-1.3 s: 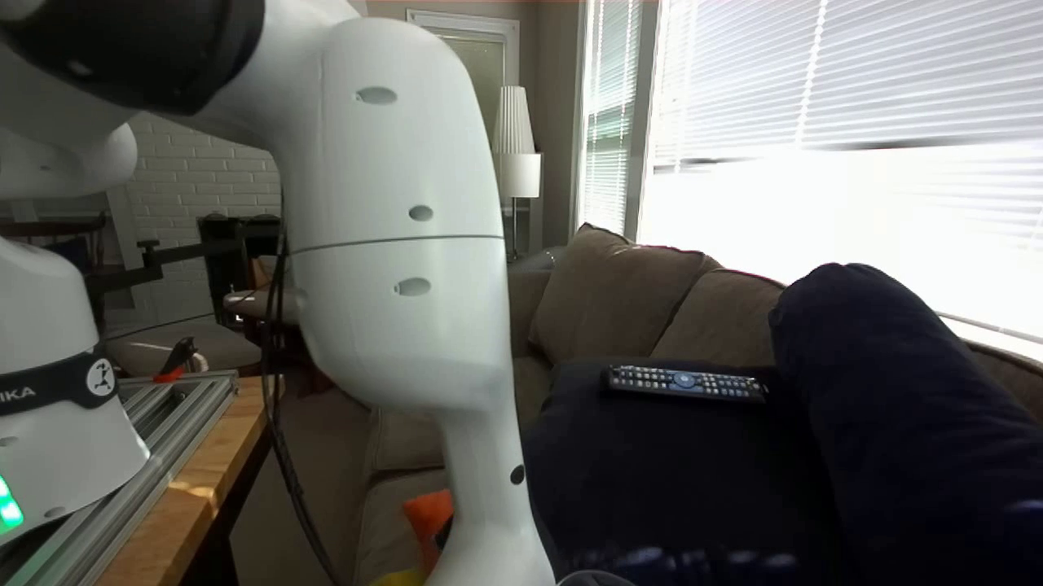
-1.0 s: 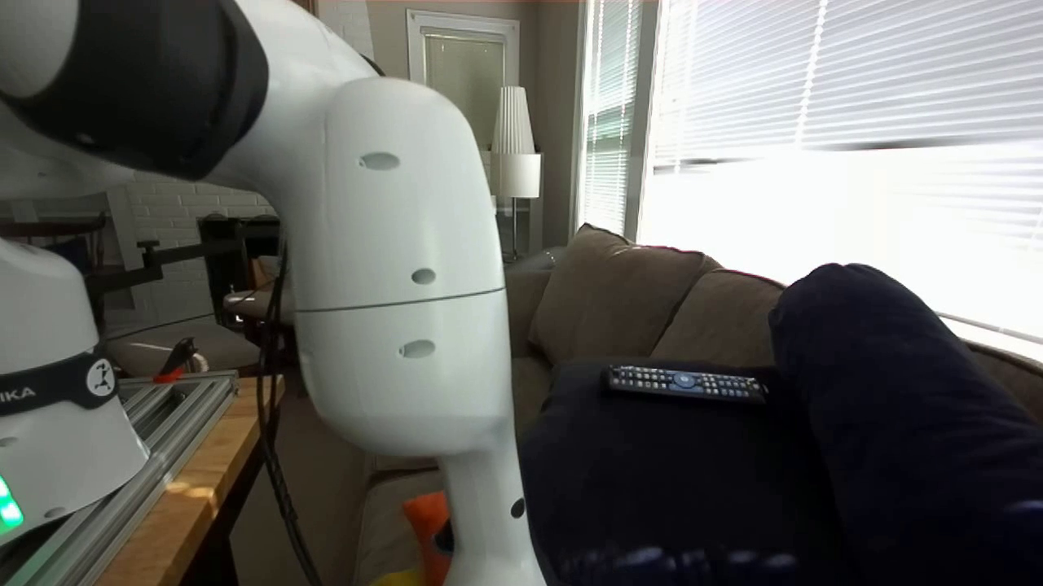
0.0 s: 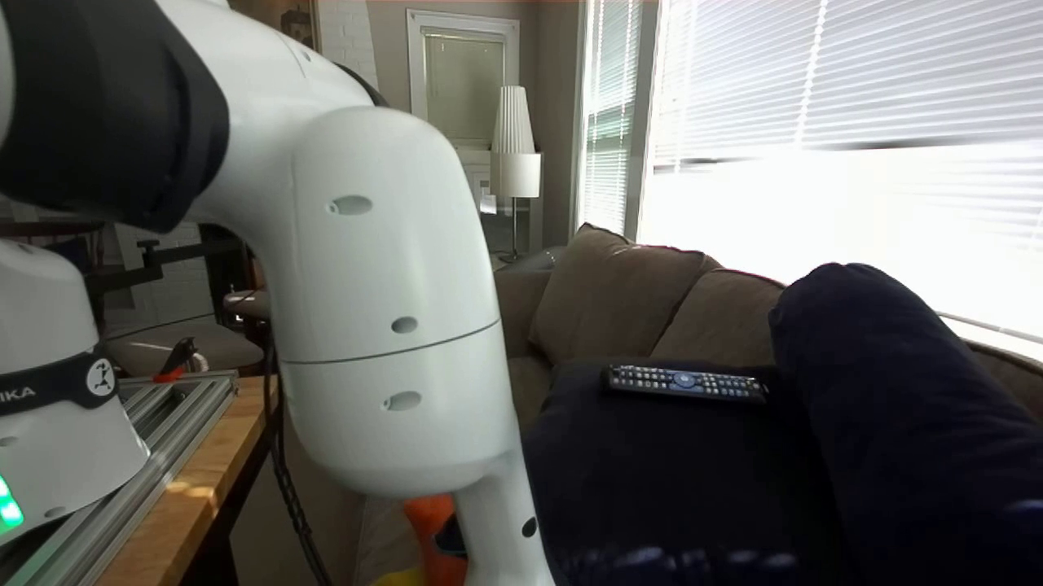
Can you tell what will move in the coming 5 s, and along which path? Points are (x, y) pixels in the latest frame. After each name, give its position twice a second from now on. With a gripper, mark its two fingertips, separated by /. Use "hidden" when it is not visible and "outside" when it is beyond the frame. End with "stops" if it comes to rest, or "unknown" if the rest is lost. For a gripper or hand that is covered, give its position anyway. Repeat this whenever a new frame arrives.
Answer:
plain black remote control: hidden hidden hidden hidden hidden (696, 417) (694, 401) (702, 408) (704, 423) (699, 428) (699, 443)
gripper: outside outside outside outside (725, 583)/(686, 513) (667, 466)/(645, 419) (661, 437)/(646, 397) (674, 442)/(663, 403) (671, 460)/(665, 420) (664, 461)/(660, 423) (676, 462)/(670, 413)

